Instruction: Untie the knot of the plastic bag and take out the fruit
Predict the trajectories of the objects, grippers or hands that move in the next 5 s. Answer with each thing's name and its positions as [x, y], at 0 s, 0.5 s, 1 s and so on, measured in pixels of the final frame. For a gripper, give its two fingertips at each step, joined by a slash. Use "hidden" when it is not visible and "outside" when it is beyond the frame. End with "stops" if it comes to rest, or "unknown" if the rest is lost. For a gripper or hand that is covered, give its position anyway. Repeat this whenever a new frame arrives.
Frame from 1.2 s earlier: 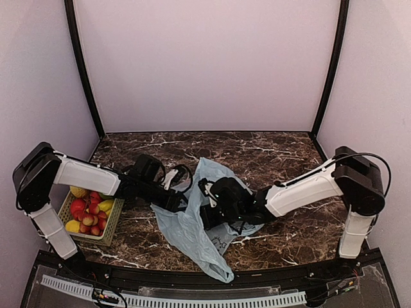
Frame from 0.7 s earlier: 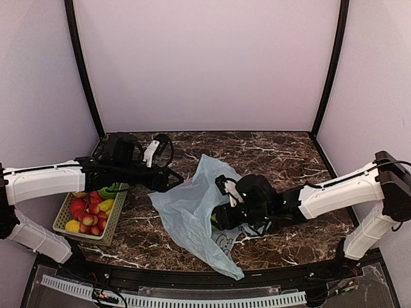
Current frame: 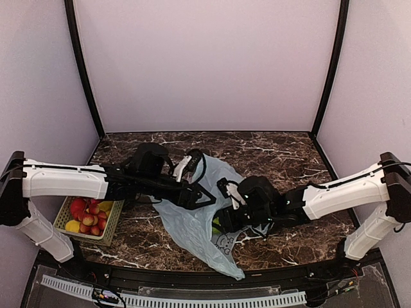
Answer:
light blue plastic bag: [202, 210] [203, 210] [200, 206] [197, 203] stops
light green pear-shaped fruit: [220, 222] [222, 218] [225, 207] [229, 195] [223, 193] [217, 190] [215, 190] [214, 190] [208, 184] [168, 165] [97, 162]
robot's left gripper: [201, 196]/[214, 200] [212, 198]/[213, 198] [197, 183]/[197, 183] [190, 186]/[201, 193] [188, 181]/[197, 196] [206, 191]/[215, 208] [209, 191]/[217, 207] [210, 194]/[215, 205] [209, 192]/[215, 203] [160, 166]/[171, 170] [91, 173]/[104, 169]
robot's right gripper: [209, 222]/[222, 216] [212, 222]/[224, 216] [225, 223]/[235, 215] [227, 199]/[235, 192] [219, 195]/[222, 190] [216, 194]/[217, 189] [214, 195]/[215, 190] [214, 195]/[215, 190] [214, 195]/[217, 185] [227, 178]/[241, 173] [243, 172]/[261, 170]

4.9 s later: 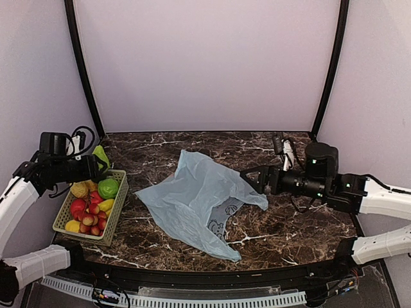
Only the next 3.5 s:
light green pear-shaped fruit: [100, 160] [82, 172] [83, 187] [84, 195] stops
robot's left gripper: [94, 169]/[107, 165] [76, 183]/[90, 177] [74, 193]/[88, 185] [75, 199]/[94, 189] [73, 199]/[95, 188] [74, 183]/[96, 173] [57, 154]/[79, 144] [62, 157]/[83, 148]
robot's right gripper: [241, 173]/[259, 171] [250, 176]/[269, 174] [252, 176]/[270, 174] [251, 177]/[270, 175] [249, 179]/[269, 177] [266, 167]/[286, 169] [308, 155]/[327, 160] [315, 152]/[335, 154]

